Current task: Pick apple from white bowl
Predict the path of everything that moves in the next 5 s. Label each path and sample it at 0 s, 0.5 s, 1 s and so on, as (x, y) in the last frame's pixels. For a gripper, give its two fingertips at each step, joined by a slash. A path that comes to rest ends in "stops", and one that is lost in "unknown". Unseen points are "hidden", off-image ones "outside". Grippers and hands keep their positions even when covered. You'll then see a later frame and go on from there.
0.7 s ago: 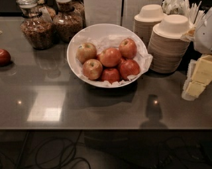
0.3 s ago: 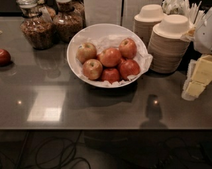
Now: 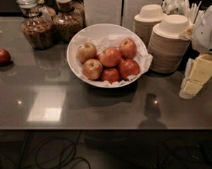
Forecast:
robot gripper with yellow fingers: (185, 96)/(180, 37) (174, 90)/(171, 32) (163, 85)/(160, 31) (151, 81)/(148, 31) (140, 76)/(137, 31) (131, 74)/(125, 31) (123, 71)/(113, 30) (120, 72)/(110, 32) (120, 72)/(110, 35) (119, 73)/(109, 37) (117, 73)/(108, 39)

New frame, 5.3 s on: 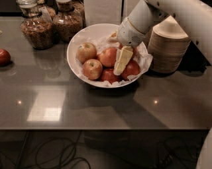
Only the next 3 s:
red-yellow apple: (110, 57) (110, 57) (110, 57) (111, 56) (113, 56) (113, 53) (114, 44)
robot gripper with yellow fingers: (116, 74)/(108, 40) (113, 73)/(108, 45) (113, 72)/(109, 48) (113, 69)/(109, 47) (114, 66)/(109, 47) (114, 64)/(109, 44) (115, 56)/(109, 35)

